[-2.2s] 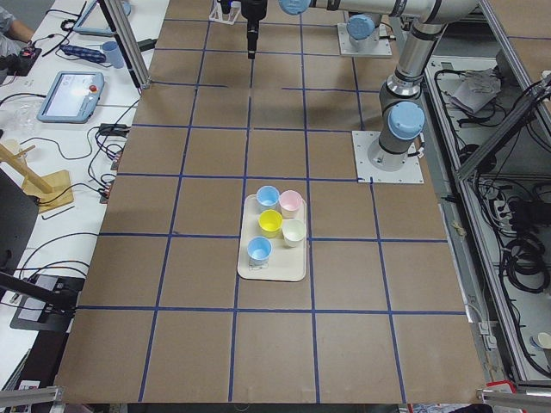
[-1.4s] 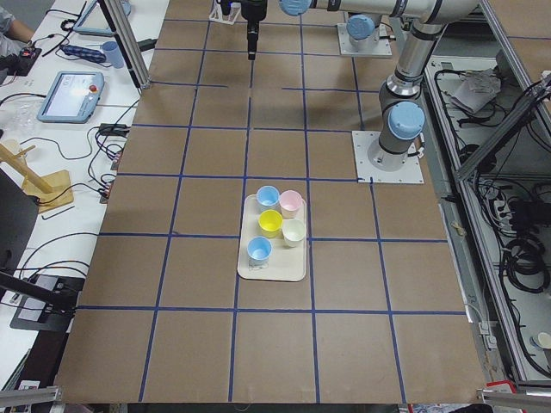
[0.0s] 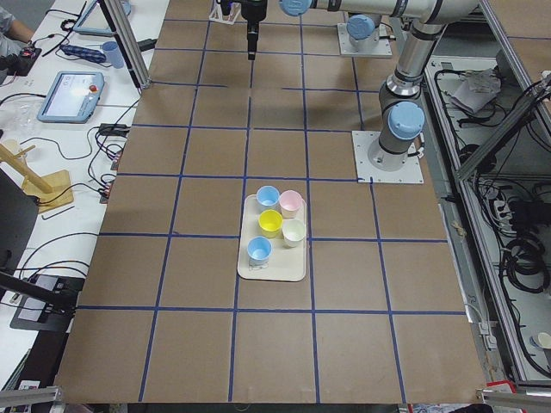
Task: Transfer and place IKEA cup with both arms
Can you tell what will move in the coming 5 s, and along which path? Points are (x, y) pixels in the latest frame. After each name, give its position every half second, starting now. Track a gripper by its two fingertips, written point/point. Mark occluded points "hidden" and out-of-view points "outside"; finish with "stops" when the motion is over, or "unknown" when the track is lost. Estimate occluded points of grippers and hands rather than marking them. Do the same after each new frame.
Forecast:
robot's left gripper: (252, 61)/(252, 44) (252, 61)/(252, 44) (251, 61)/(251, 43) (250, 61)/(248, 39) (251, 58)/(246, 32) (254, 52)/(248, 24) (253, 38)/(247, 10) (257, 25)/outside (267, 12)/outside (270, 2)/outside outside
robot's right gripper: outside outside outside outside outside outside outside outside outside outside/(267, 1) outside/(269, 4)

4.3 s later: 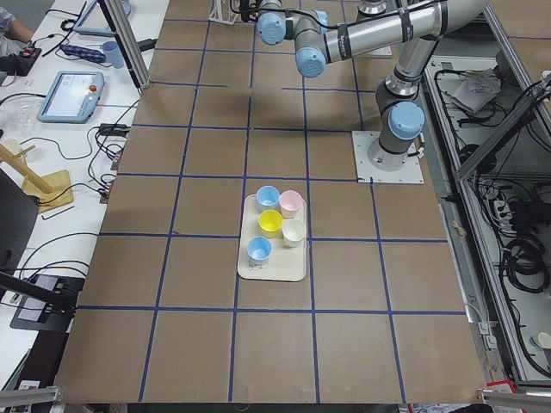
grey plastic cup: hidden hidden hidden hidden hidden hidden (255, 48) (259, 67) (271, 102) (281, 141) (286, 186)
robot's left gripper: (269, 4)/outside outside outside outside outside outside (256, 24)/(256, 23) (261, 63)/(261, 62) (276, 98)/(277, 97) (295, 141)/(295, 140) (308, 192)/(309, 192)
robot's right gripper: outside outside/(268, 4) outside/(270, 5) outside/(270, 5) outside/(268, 3) outside/(266, 1) outside outside outside outside outside

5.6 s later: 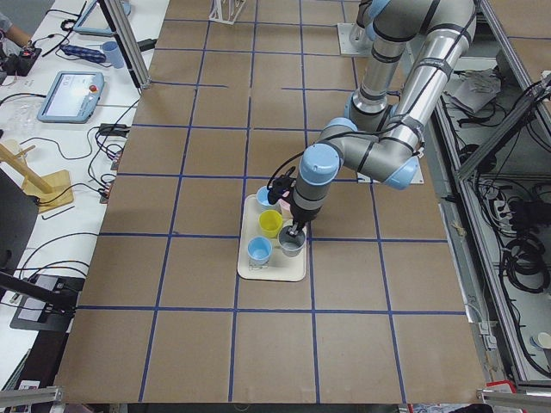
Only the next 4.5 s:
grey plastic cup: (292, 242) (291, 246) (290, 251) stops
robot's left gripper: (296, 233)/(297, 232) (292, 245)/(293, 244) (291, 249)/(291, 248) (286, 255)/(294, 239) (284, 249)/(294, 229) (268, 201)/(280, 182) (263, 144)/(272, 126) (265, 89)/(270, 72) (275, 64)/(275, 44) (272, 60)/(271, 43)

